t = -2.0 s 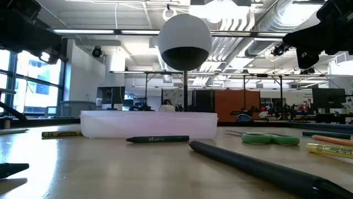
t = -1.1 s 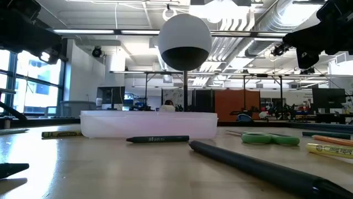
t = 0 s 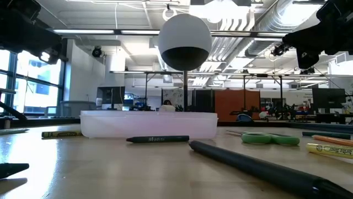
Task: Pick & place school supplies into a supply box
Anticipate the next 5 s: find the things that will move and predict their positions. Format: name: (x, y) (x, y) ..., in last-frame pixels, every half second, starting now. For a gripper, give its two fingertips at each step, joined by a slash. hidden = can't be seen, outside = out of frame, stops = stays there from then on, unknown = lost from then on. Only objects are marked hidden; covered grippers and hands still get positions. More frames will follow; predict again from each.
robot's left gripper: (60, 39)/(57, 37) (64, 41)/(61, 39) (75, 39)/(74, 37) (81, 13)/(79, 11) (86, 18)/(85, 13) (86, 19)/(85, 12) (86, 20)/(85, 13) (86, 23)/(84, 17) (83, 34)/(79, 27) (80, 44)/(77, 37) (80, 43)/(77, 35)
robot's right gripper: (284, 39)/(284, 39) (283, 27)/(283, 27) (281, 15)/(281, 15) (277, 11)/(277, 11) (258, 41)/(258, 41) (253, 40)/(253, 40) (247, 74)/(250, 75) (252, 89)/(256, 91) (289, 99)/(292, 99) (304, 119)/(306, 115) (303, 133)/(304, 132)

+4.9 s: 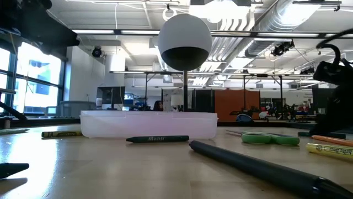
dark teal crayon: (322, 135) (319, 134) (301, 111) (234, 67) (169, 81) (157, 121) (162, 135) (162, 135) (162, 135) (162, 135) (169, 135)
olive yellow crayon: (63, 134) (63, 134) (63, 134) (63, 134) (63, 134) (63, 134) (63, 134) (63, 134) (63, 134) (65, 133) (81, 99)
robot's left gripper: (80, 42)/(77, 35) (80, 43)/(77, 35) (80, 43)/(77, 35) (81, 41)/(79, 34) (82, 40)/(79, 31) (82, 40)/(79, 31) (66, 68)/(63, 59) (68, 104)/(68, 99) (76, 129)/(78, 127) (76, 136)/(76, 136) (86, 98)/(86, 98)
robot's right gripper: (307, 134)/(309, 133) (306, 142)/(305, 140) (300, 135)/(300, 135) (212, 35)/(212, 35) (144, 91)/(144, 91) (141, 105)/(142, 103) (145, 83)/(147, 81) (146, 85)/(149, 83) (147, 86)/(149, 84) (147, 86)/(149, 84) (151, 91)/(153, 89)

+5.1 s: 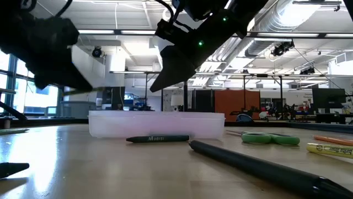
olive yellow crayon: (84, 91) (114, 80) (119, 100) (125, 119) (130, 134) stops
robot's left gripper: (91, 87)/(91, 87) (119, 80)/(120, 79) (131, 103)/(133, 101) (134, 99)/(138, 96) (138, 94)/(141, 92) (138, 95)/(141, 92) (138, 95)/(141, 92) (138, 95)/(141, 92) (138, 94)/(141, 92) (138, 94)/(142, 91) (139, 92)/(143, 89)
robot's right gripper: (150, 90)/(152, 88) (159, 91)/(162, 88) (164, 95)/(167, 93) (199, 88)/(202, 88) (264, 119)/(267, 118) (277, 129)/(278, 128) (333, 124)/(336, 121) (344, 126)/(347, 123) outside outside (334, 135)/(338, 136)

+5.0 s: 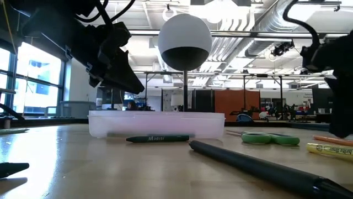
orange pencil: (340, 142) (327, 139) (314, 136) (301, 134) (296, 130) (264, 112) (209, 108) (161, 110) (157, 133) stops
robot's left gripper: (139, 92)/(143, 89) (139, 92)/(143, 89) (139, 91)/(143, 89) (139, 91)/(143, 89) (139, 91)/(143, 89) (139, 91)/(143, 88) (116, 55)/(119, 52) (106, 48)/(110, 44) (100, 56)/(103, 51) (27, 89)/(31, 84) outside/(8, 115)
robot's right gripper: (334, 135)/(338, 136) (319, 146)/(324, 147) (283, 134)/(284, 134) (266, 139)/(268, 139) (260, 140)/(261, 140) (228, 89)/(228, 89) (168, 71)/(168, 71) (118, 104)/(118, 104) (117, 112)/(120, 111) (126, 99)/(128, 97) (126, 99)/(128, 98)

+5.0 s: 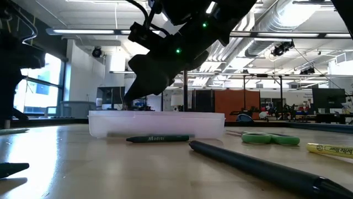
green pencil: (11, 132) (10, 132) (30, 130) (32, 130) (32, 130) (33, 131) (34, 131) (34, 131) (34, 131) (35, 131) (32, 82)
robot's left gripper: outside/(8, 115) (7, 127)/(17, 129) (51, 115)/(53, 115) (71, 114)/(73, 114) (54, 118)/(62, 119) (50, 133)/(57, 134) (48, 135)/(55, 135) (49, 133)/(56, 134) (55, 135)/(61, 135) (55, 137)/(56, 137) (56, 89)/(57, 89)
robot's right gripper: (126, 99)/(128, 98) (125, 98)/(127, 97) (123, 96)/(126, 95) (122, 95)/(125, 93) (123, 98)/(125, 96) (123, 98)/(126, 97) (122, 99)/(125, 97) (121, 97)/(124, 96) (118, 97)/(121, 96) (113, 98)/(116, 98) (180, 45)/(181, 44)

